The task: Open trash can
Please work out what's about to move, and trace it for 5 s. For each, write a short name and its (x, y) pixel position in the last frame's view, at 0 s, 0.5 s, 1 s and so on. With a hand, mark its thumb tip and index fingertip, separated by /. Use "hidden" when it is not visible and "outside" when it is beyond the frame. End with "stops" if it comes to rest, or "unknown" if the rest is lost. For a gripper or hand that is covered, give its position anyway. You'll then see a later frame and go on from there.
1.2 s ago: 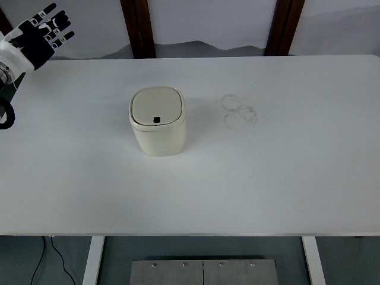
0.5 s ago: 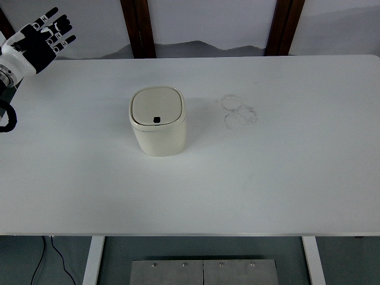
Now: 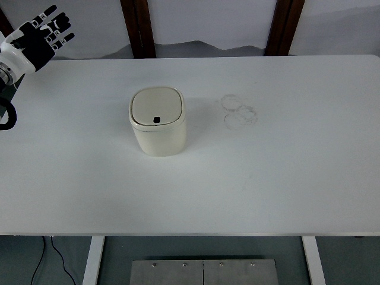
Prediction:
black and white robot hand: (68, 19)/(56, 7) (68, 18)/(55, 6) (74, 15)/(61, 4) (100, 8)/(87, 0) (140, 29)/(132, 7) (172, 84)/(169, 50) (172, 106)/(171, 72) (172, 124)/(171, 91) (170, 122)/(169, 90) (168, 112)/(166, 79) (165, 86)/(161, 53)

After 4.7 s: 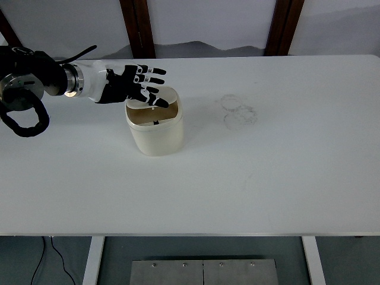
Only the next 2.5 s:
cream lidded trash can: (154, 120) (154, 116) (153, 112) stops
black and white robot hand: (167, 106)/(165, 72) (158, 72)/(154, 41) (135, 32)/(129, 15) (122, 10)/(115, 0) outside (58, 6)/(43, 0)

